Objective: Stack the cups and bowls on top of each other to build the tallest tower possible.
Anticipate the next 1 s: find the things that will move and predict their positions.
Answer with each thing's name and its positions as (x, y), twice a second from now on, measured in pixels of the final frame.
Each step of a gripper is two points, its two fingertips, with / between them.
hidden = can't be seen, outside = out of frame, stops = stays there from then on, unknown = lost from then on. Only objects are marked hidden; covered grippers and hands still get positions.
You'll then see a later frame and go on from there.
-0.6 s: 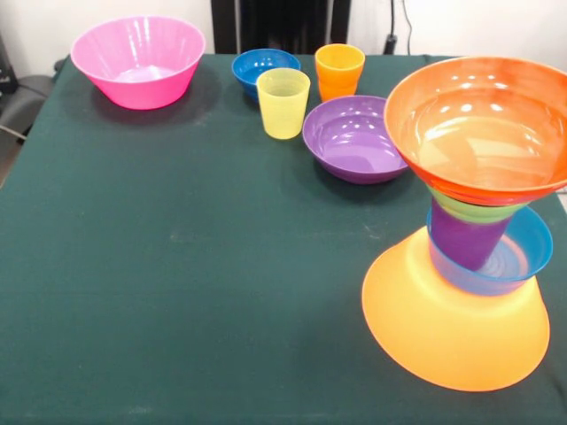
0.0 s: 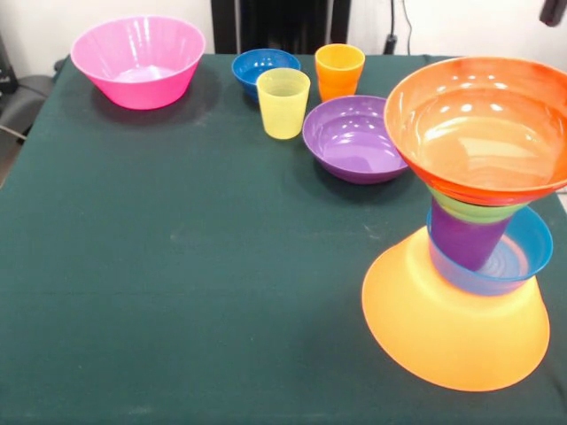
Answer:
black robot gripper: (549, 21)/(565, 27) (493, 2)/(558, 3) (415, 3)/(493, 5)

